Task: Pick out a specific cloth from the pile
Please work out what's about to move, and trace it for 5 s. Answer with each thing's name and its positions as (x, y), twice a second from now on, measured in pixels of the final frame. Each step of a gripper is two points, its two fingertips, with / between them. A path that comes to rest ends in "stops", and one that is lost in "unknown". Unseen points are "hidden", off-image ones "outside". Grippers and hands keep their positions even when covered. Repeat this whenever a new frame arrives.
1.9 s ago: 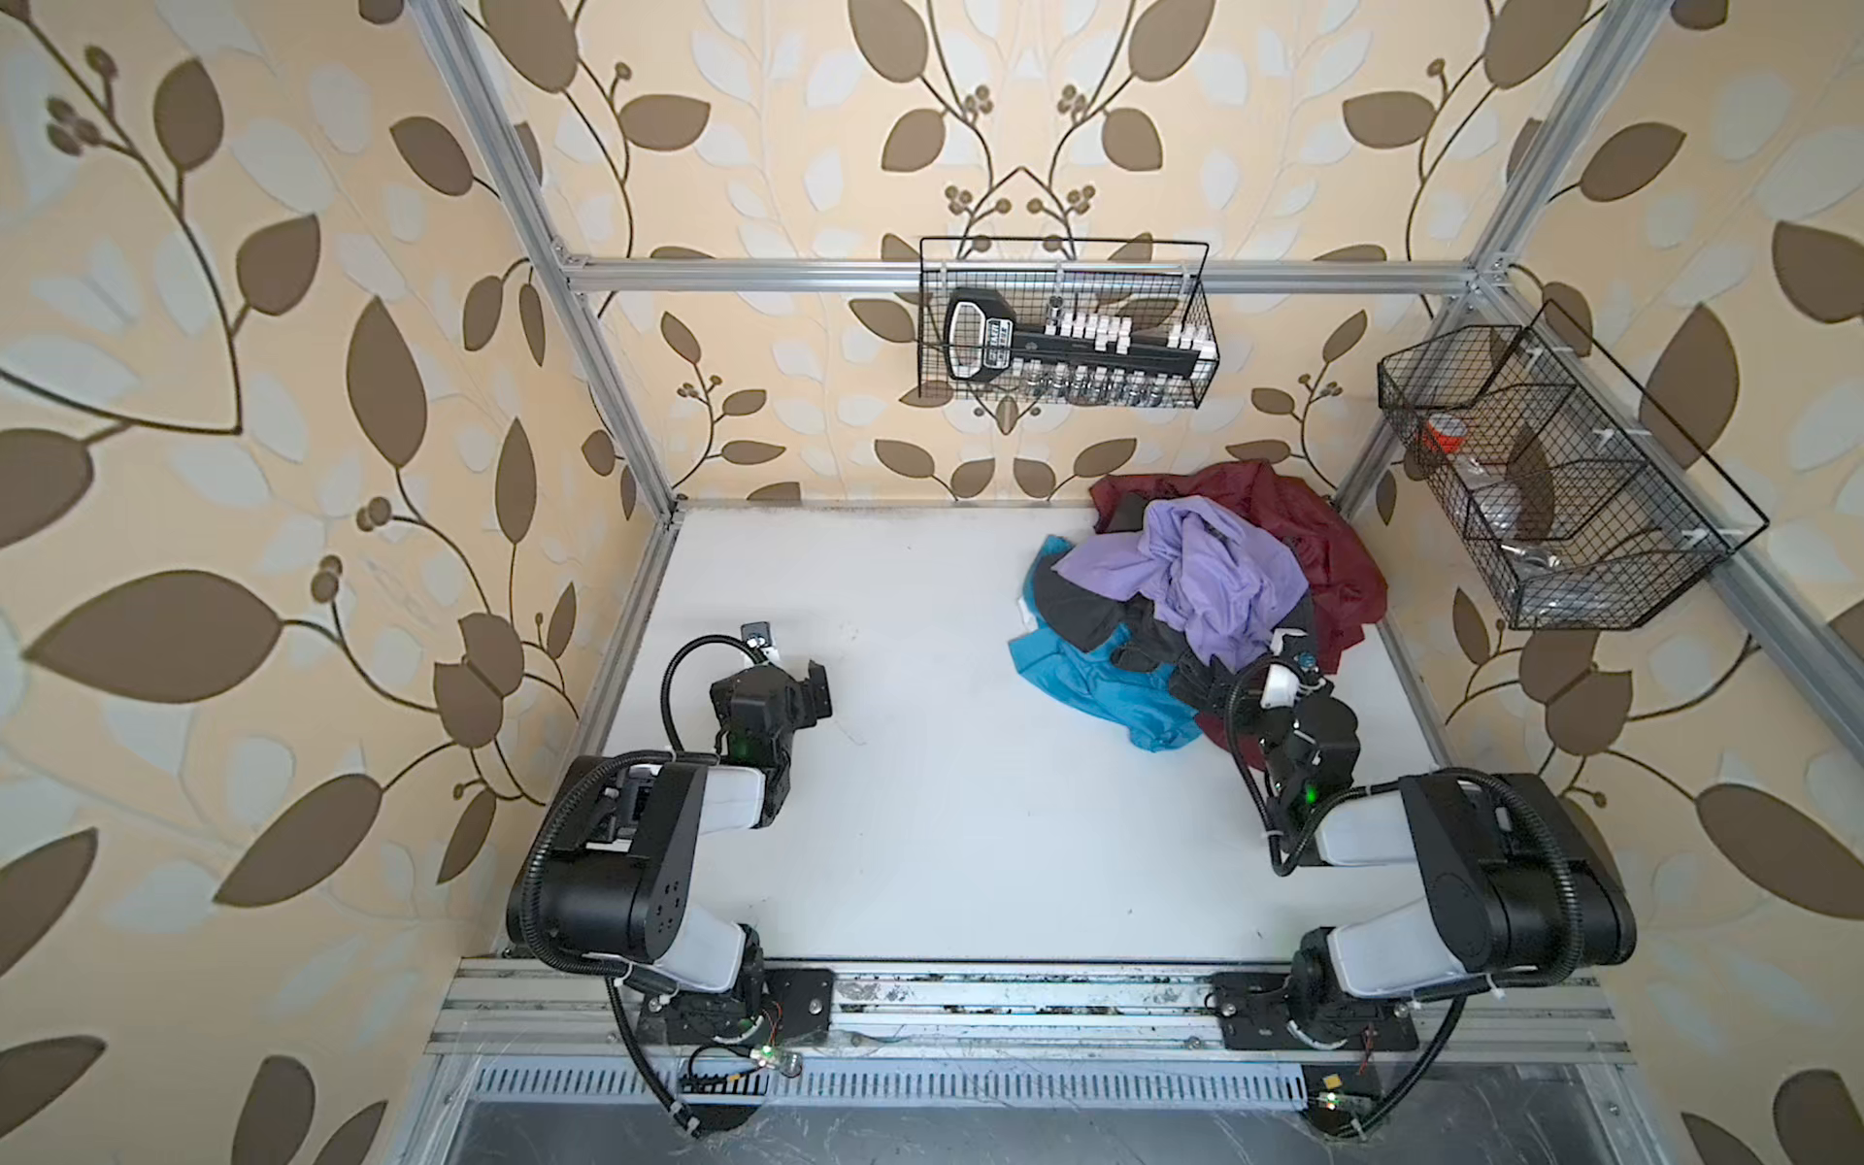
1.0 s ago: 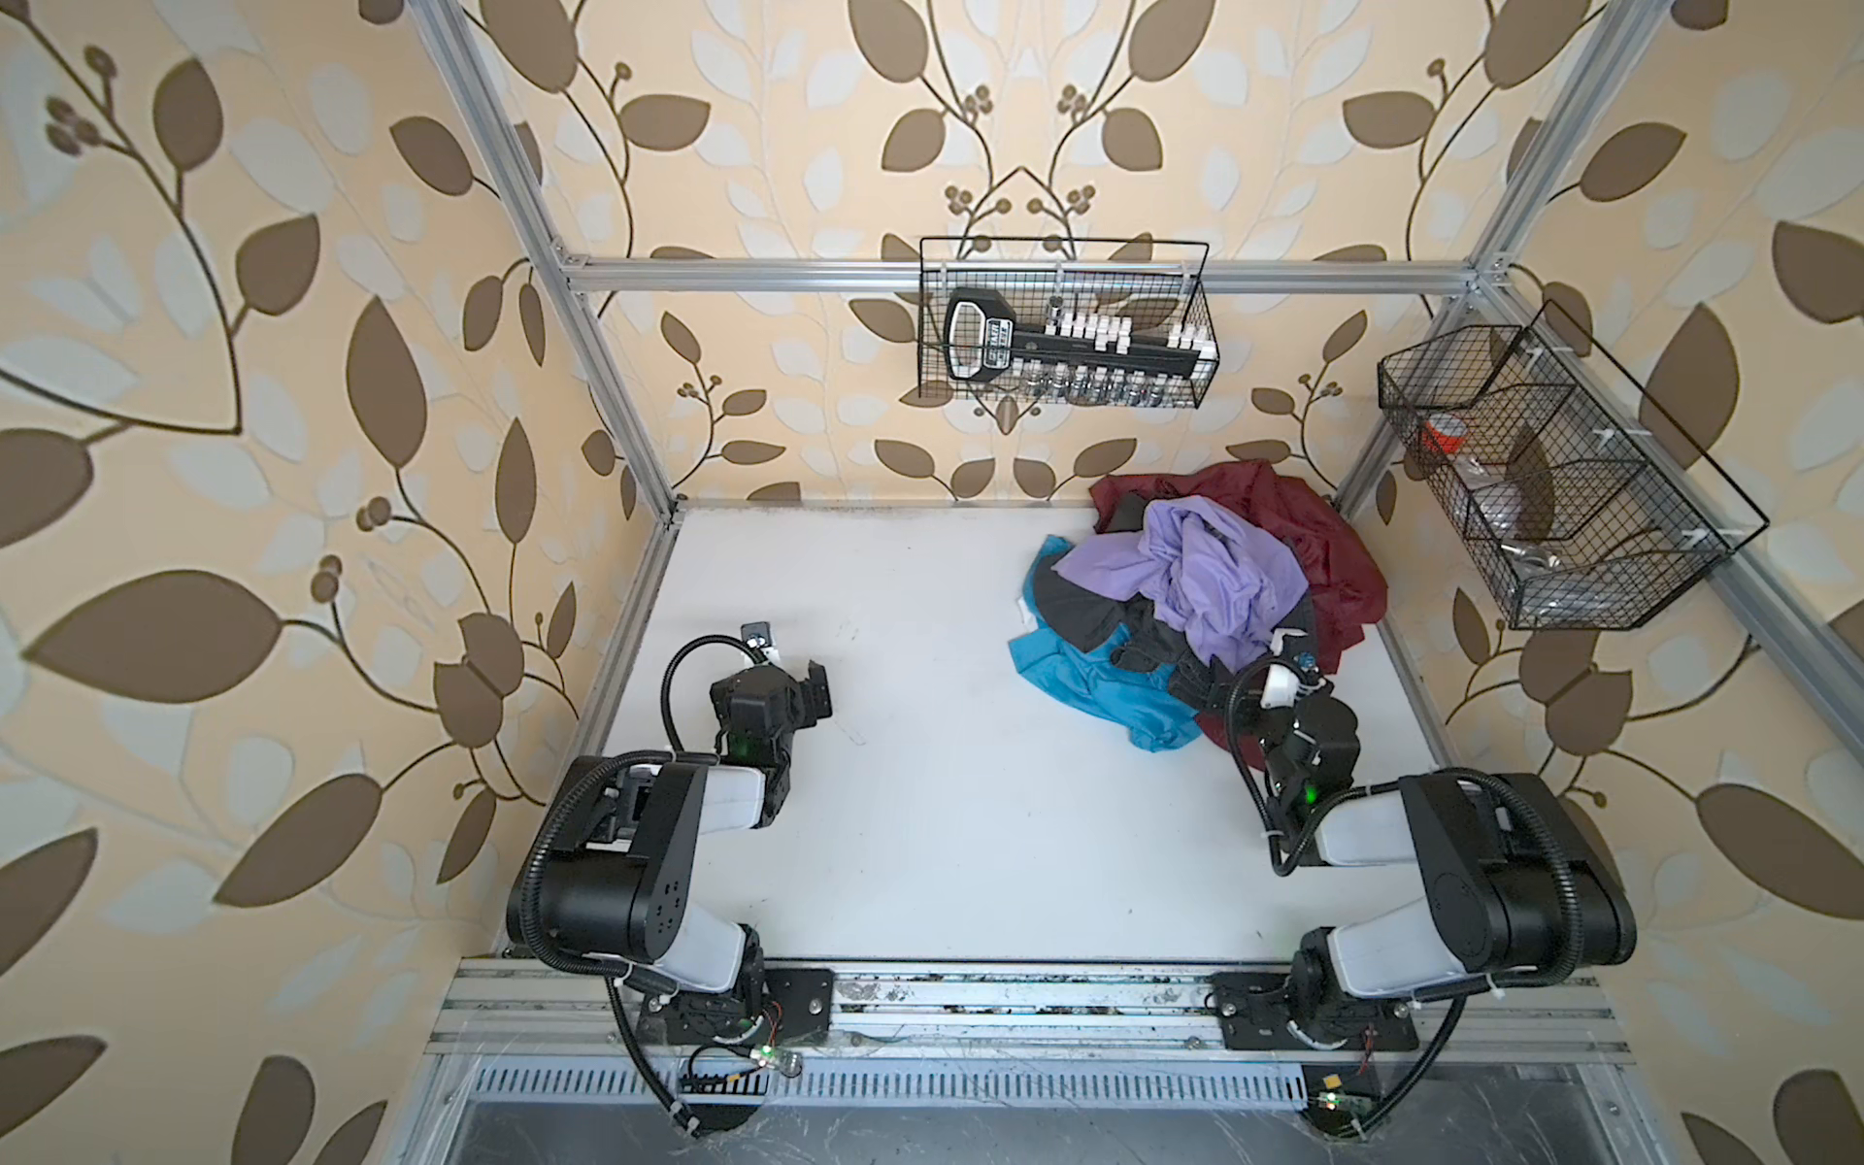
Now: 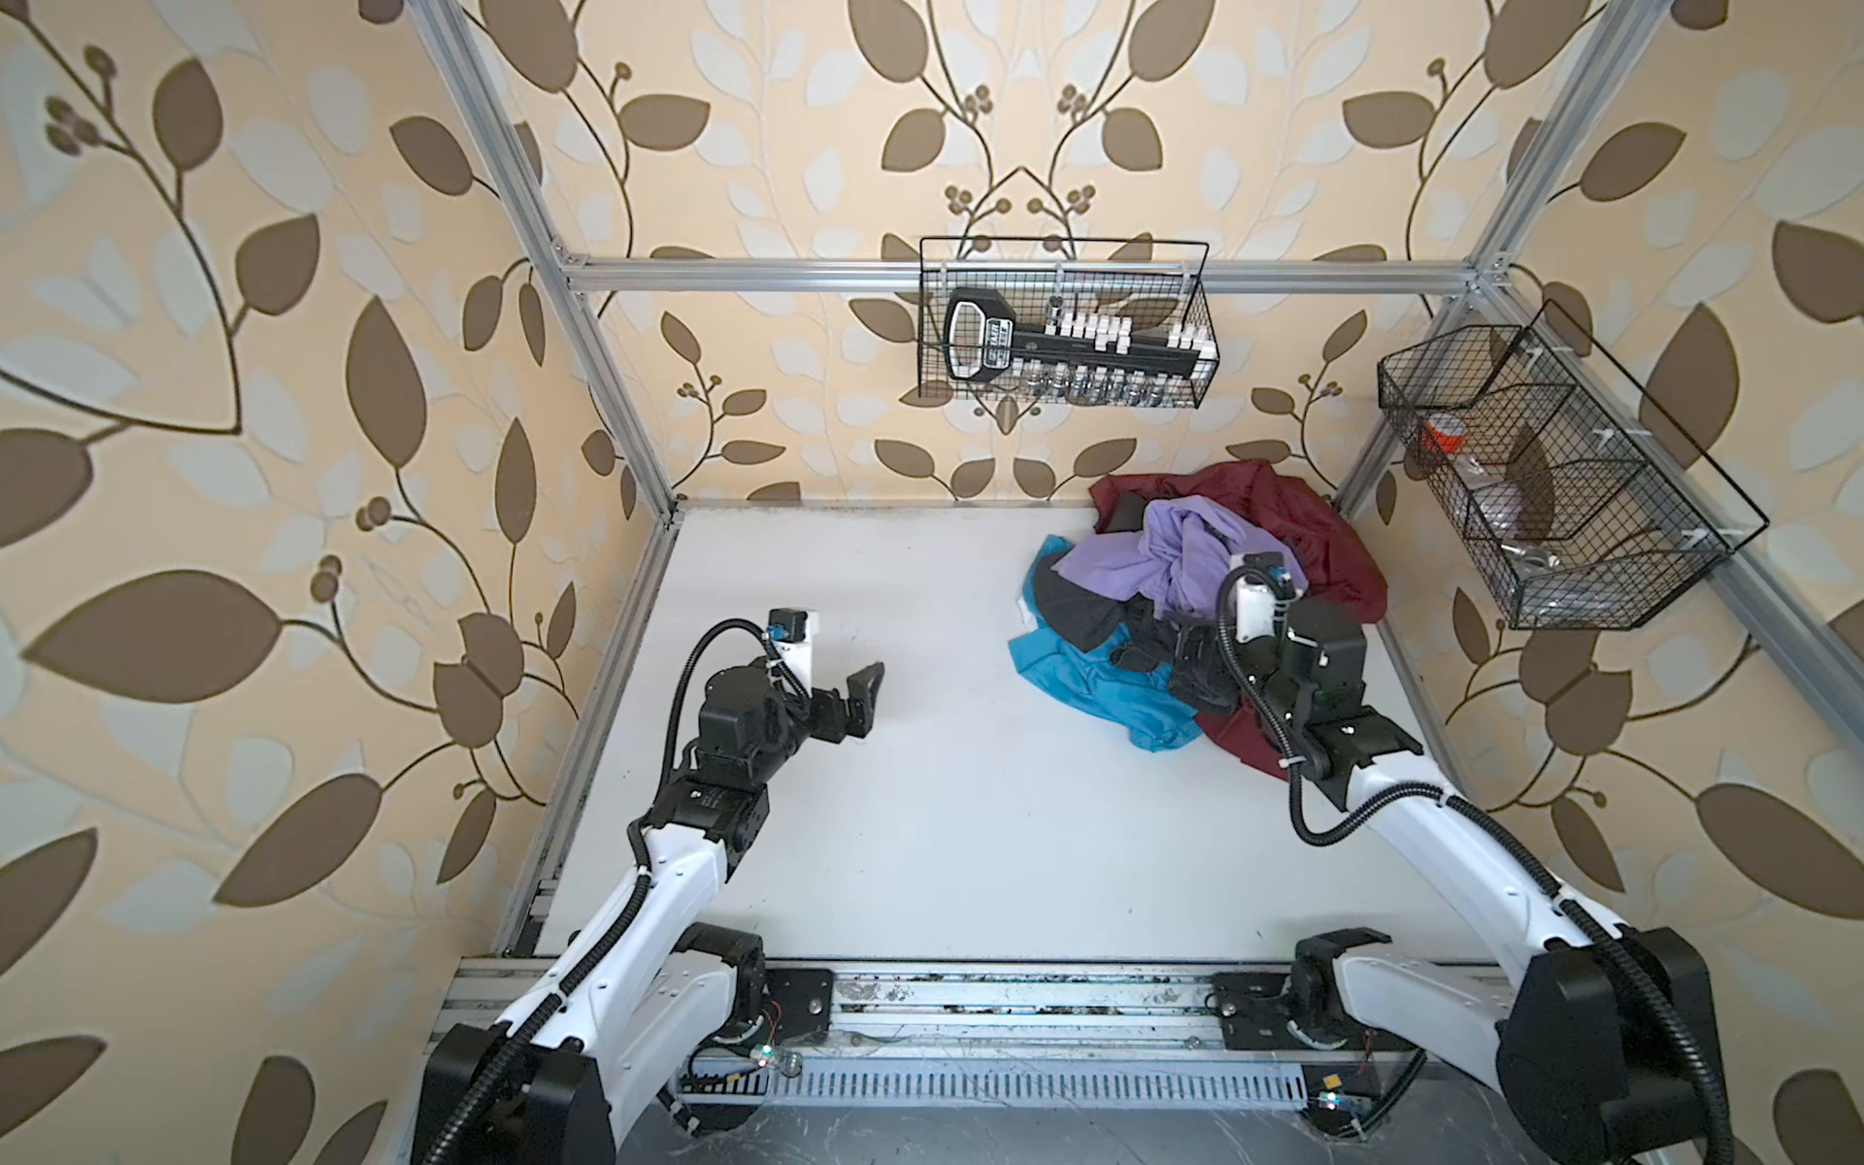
teal blue cloth: (1098, 655) (1098, 655) (1098, 655) (1098, 655) (1108, 638) (1126, 620) (1139, 593) (1148, 553) (1136, 515) (1108, 492) (1041, 499)
left gripper: (827, 649)/(882, 664) (861, 667)/(917, 694) (882, 678)/(937, 713) (885, 681)/(940, 719) (885, 682)/(941, 719) (888, 682)/(943, 719) (887, 682)/(944, 719) (884, 680)/(942, 718) (882, 678)/(940, 718) stops
right gripper: (1191, 644)/(1241, 617) (1119, 693)/(1146, 659) (1085, 724)/(1093, 688) (1109, 718)/(1112, 705) (1138, 673)/(1143, 665) (1159, 629)/(1164, 620) (1175, 584)/(1181, 575) (1193, 534)/(1198, 526) (1200, 487)/(1206, 478) (1192, 445)/(1198, 437) (1127, 437)/(1133, 428)

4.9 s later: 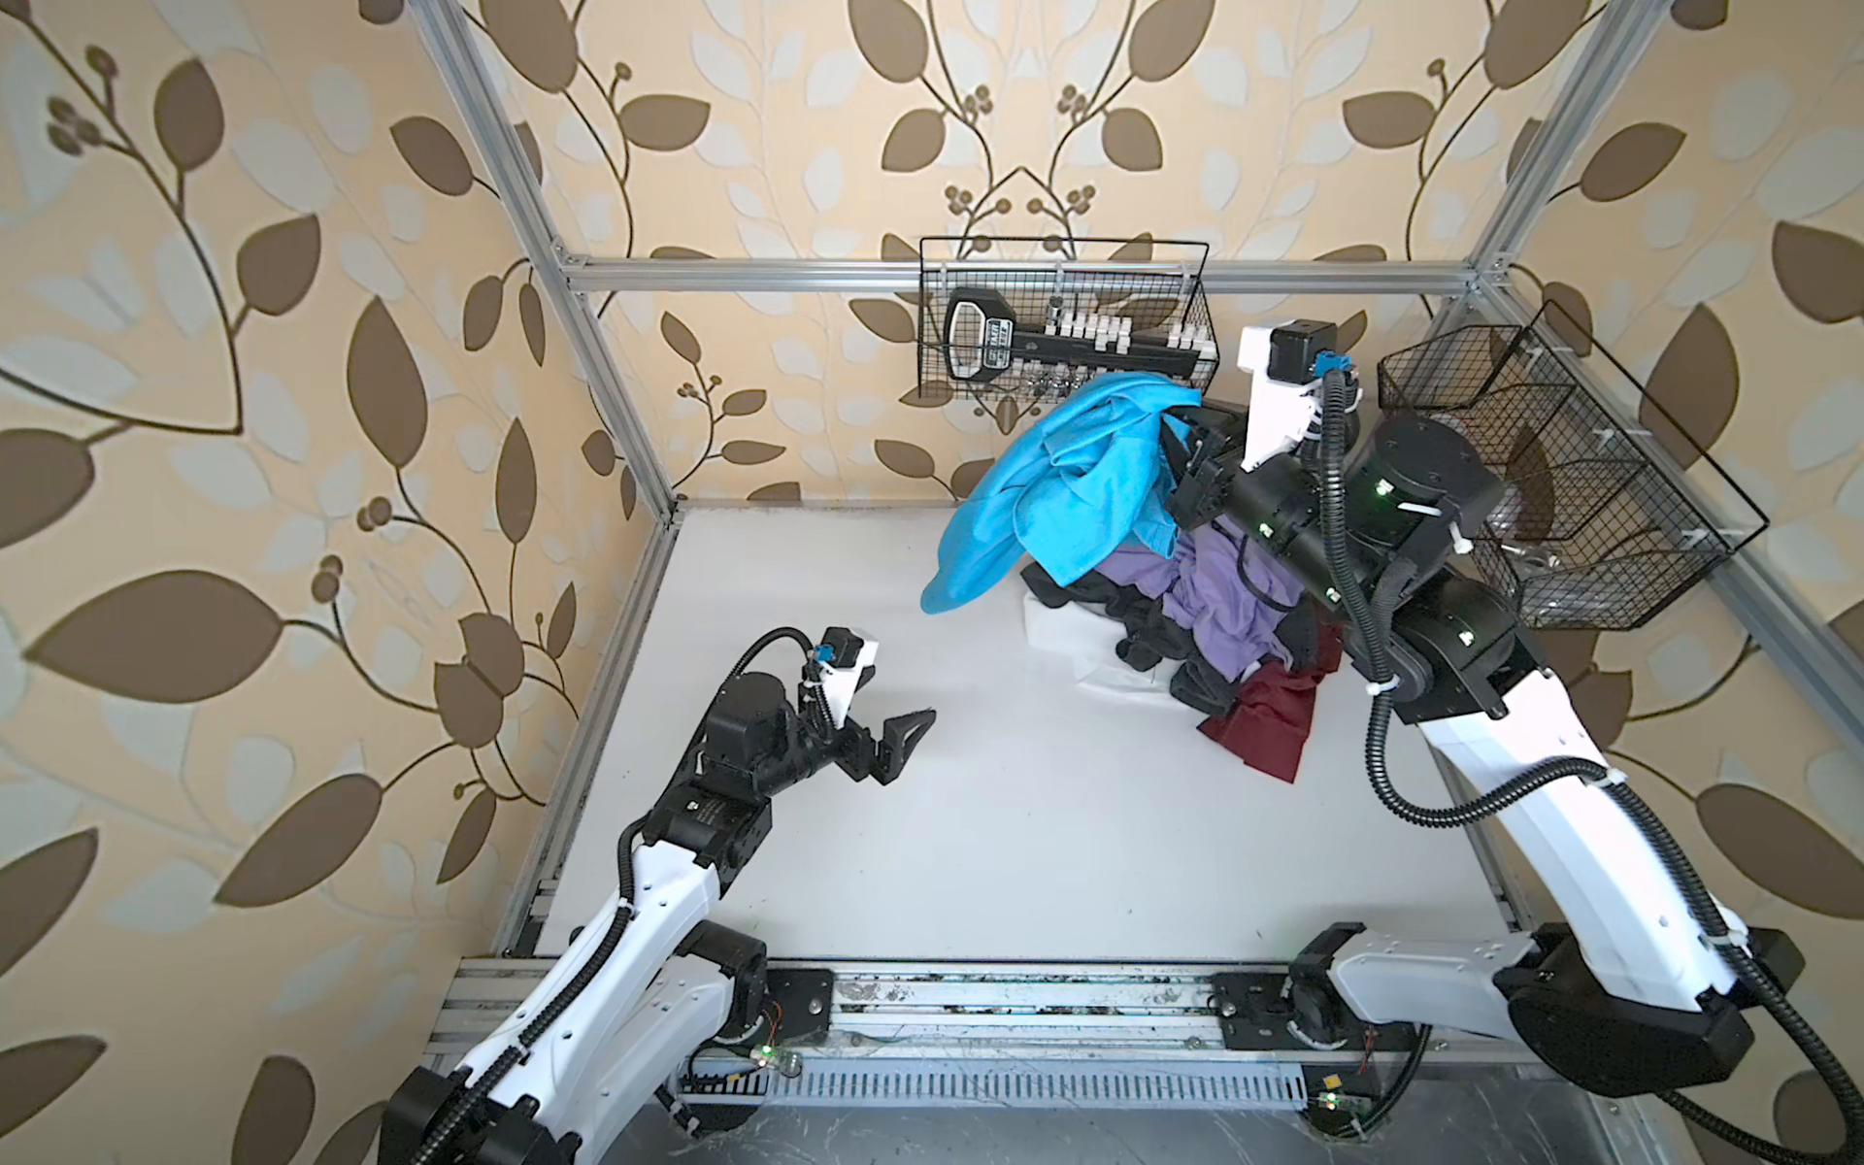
teal blue cloth: (1069, 483) (933, 559) (833, 635) (819, 691) (787, 696) (795, 659) stops
left gripper: (877, 673)/(935, 711) (848, 673)/(913, 701) (823, 674)/(893, 690) (809, 675)/(880, 682) (804, 673)/(877, 679) (804, 673)/(877, 679) (804, 673)/(877, 679) (806, 673)/(879, 681) (804, 683)/(872, 687) (789, 682)/(850, 687) (766, 673)/(825, 676)
right gripper: (1162, 422)/(1168, 414) (991, 496)/(995, 487) (862, 572)/(865, 563) (843, 646)/(845, 636) (817, 678)/(818, 667) (832, 625)/(835, 609) (820, 636)/(836, 611) (910, 661)/(928, 632) (1161, 649)/(1199, 622) (1223, 667)/(1273, 652) (1225, 672)/(1274, 657)

